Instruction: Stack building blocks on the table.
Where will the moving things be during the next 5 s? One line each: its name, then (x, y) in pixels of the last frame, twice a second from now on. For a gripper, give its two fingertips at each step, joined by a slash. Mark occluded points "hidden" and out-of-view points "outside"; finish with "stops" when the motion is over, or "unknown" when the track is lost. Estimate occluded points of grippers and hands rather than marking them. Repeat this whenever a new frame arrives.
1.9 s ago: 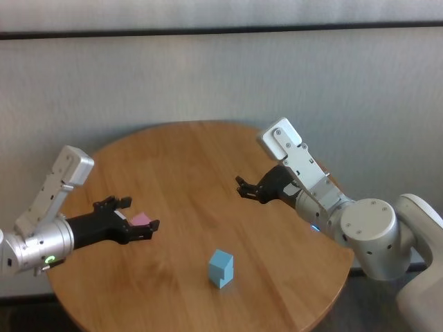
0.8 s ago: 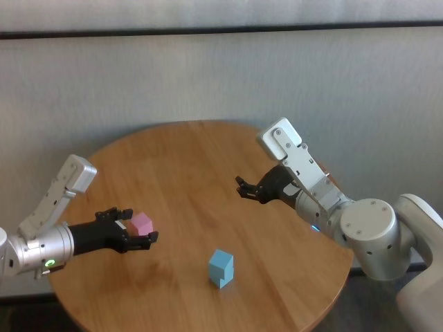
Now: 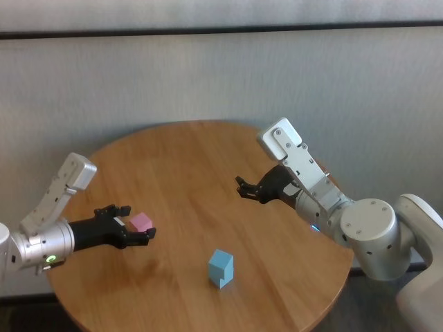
pink block: (142, 224) (142, 224) (142, 224) (142, 224) (142, 224) (141, 224) (142, 220) (157, 211) (177, 200) (208, 219) (218, 240)
robot's left gripper: (133, 206)/(156, 227) (132, 206)/(156, 227) (132, 206)/(156, 226) (133, 207)/(156, 226) (134, 207)/(155, 225) (137, 210)/(152, 222) (140, 206)/(150, 214) (151, 189)/(160, 199) (181, 184)/(188, 197) (212, 203)/(219, 217) (226, 225)/(231, 240)

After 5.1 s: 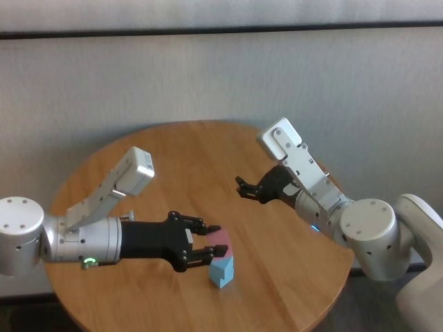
pink block: (219, 243) (221, 250) stops
robot's left gripper: (227, 228)/(232, 243) (228, 235)/(233, 250) (229, 238)/(233, 253) (229, 238)/(233, 253) (227, 237)/(232, 252) (225, 235)/(229, 250) (225, 234)/(229, 249) (224, 231)/(231, 253) (221, 225)/(231, 258) (207, 202)/(220, 238) (167, 166)/(190, 196)

